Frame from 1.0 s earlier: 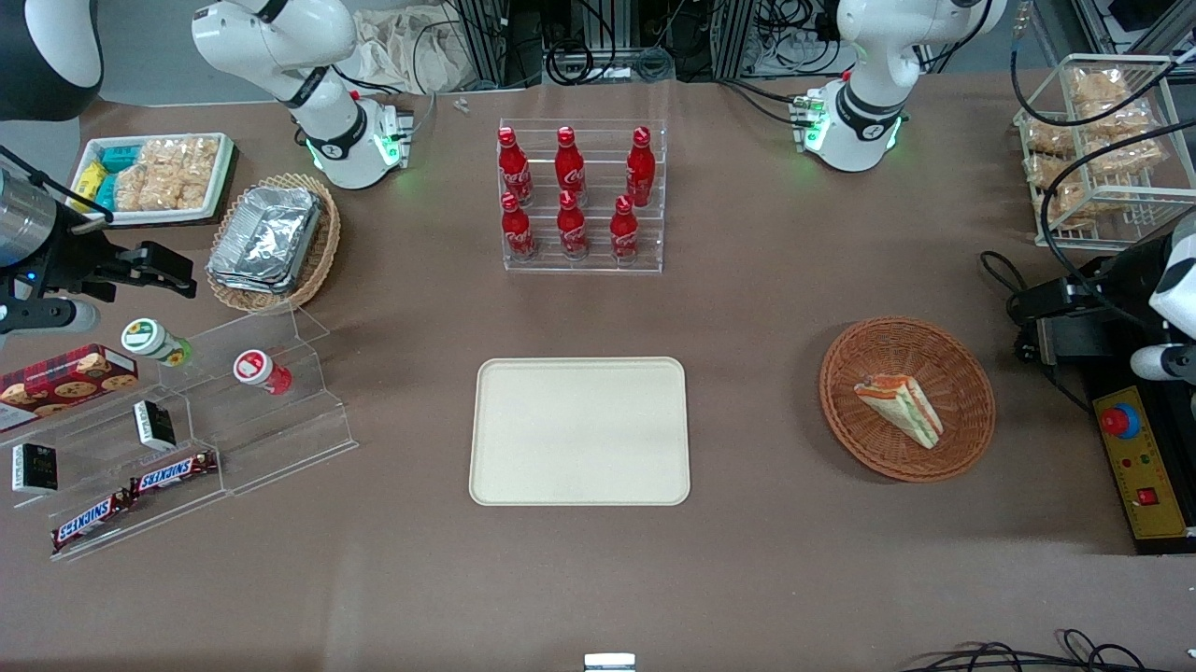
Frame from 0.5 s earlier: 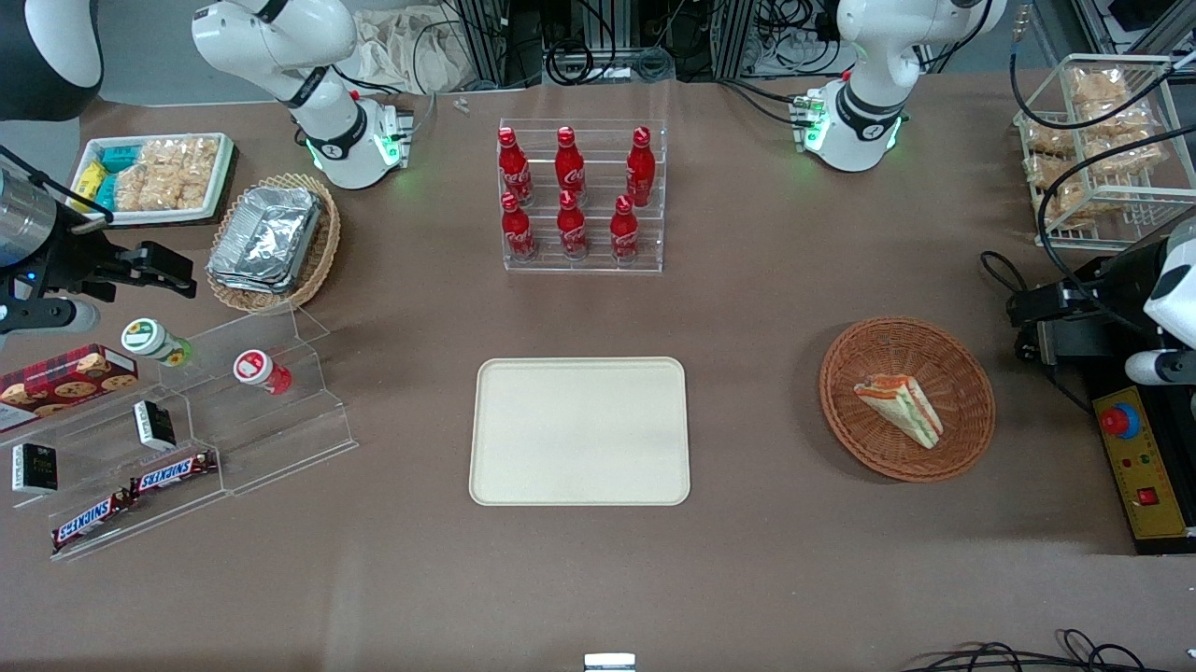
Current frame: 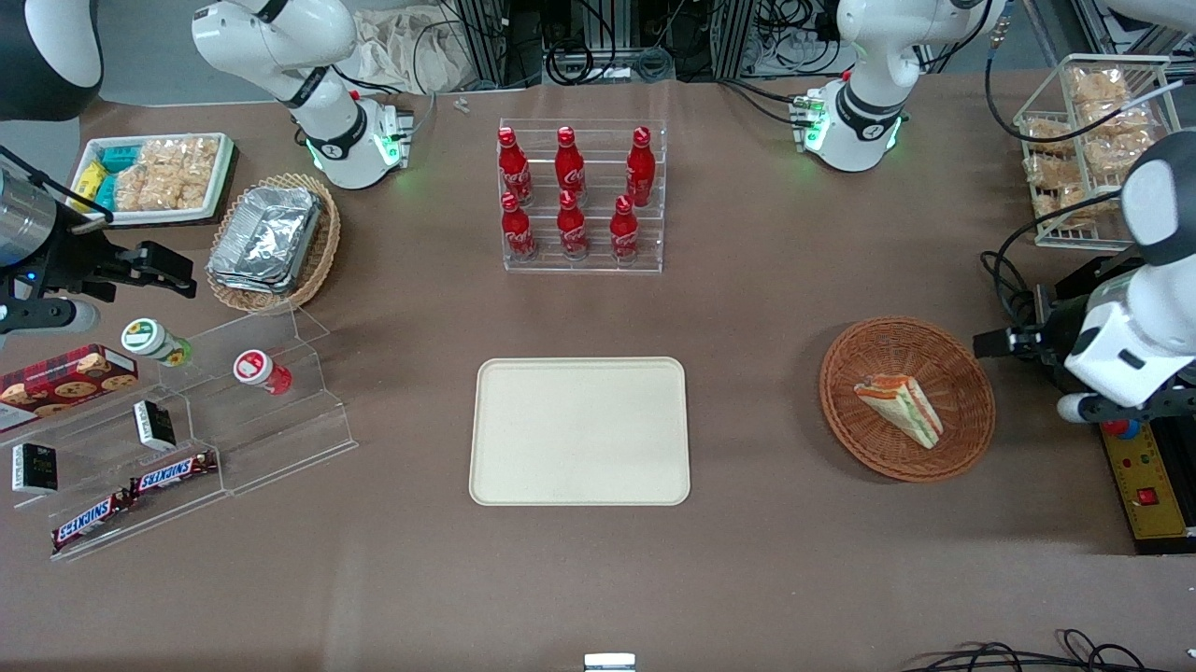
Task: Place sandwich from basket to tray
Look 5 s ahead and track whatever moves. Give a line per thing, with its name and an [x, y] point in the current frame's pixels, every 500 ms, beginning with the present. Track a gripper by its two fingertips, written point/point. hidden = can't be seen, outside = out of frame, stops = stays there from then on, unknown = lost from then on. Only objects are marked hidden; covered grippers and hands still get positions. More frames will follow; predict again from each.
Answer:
wrapped triangular sandwich: [901, 407] [901, 407] [901, 407] [901, 407] [902, 405] [913, 385] [928, 359] [789, 375] [691, 413] [653, 418] [650, 418]
gripper: [980, 359]/[1045, 352] [950, 402]/[999, 376] [917, 435]/[952, 400] [900, 426]/[933, 393] [902, 419]/[923, 398] [920, 392]/[928, 385] [953, 361]/[961, 355] [792, 369]/[801, 367] [679, 407]/[687, 408] [650, 415]/[657, 416] [646, 406]/[688, 409]

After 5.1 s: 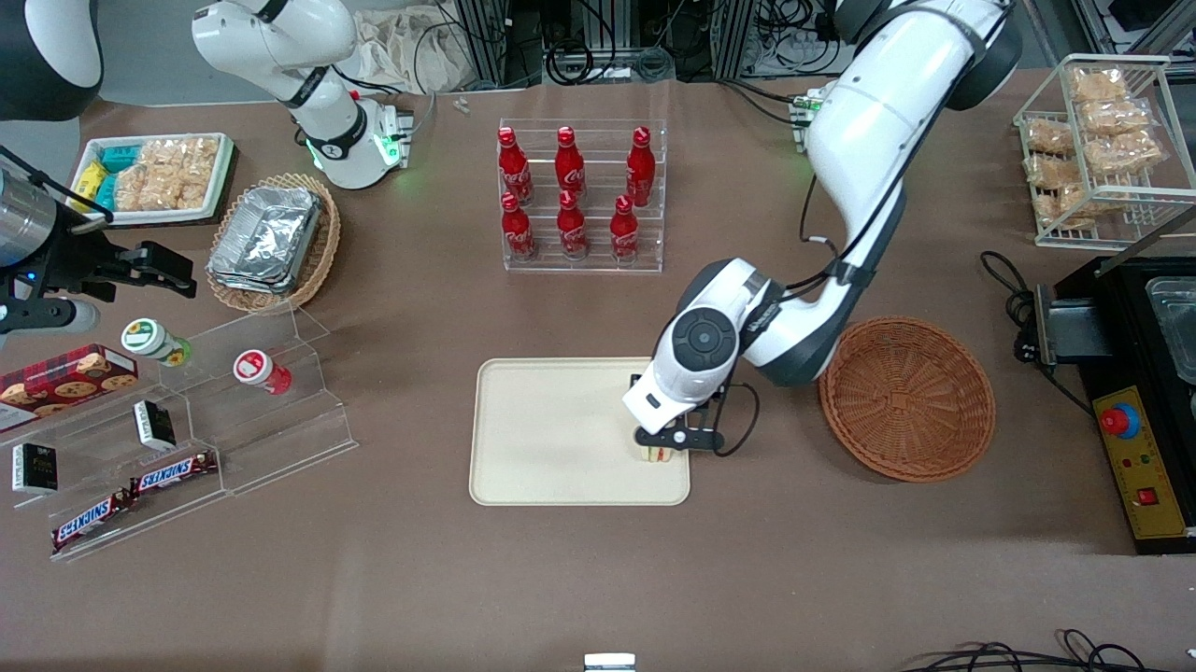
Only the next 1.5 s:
gripper: [649, 403]/[697, 406] [777, 389]/[841, 382] [936, 349]/[1012, 343] [981, 336]/[1059, 328]

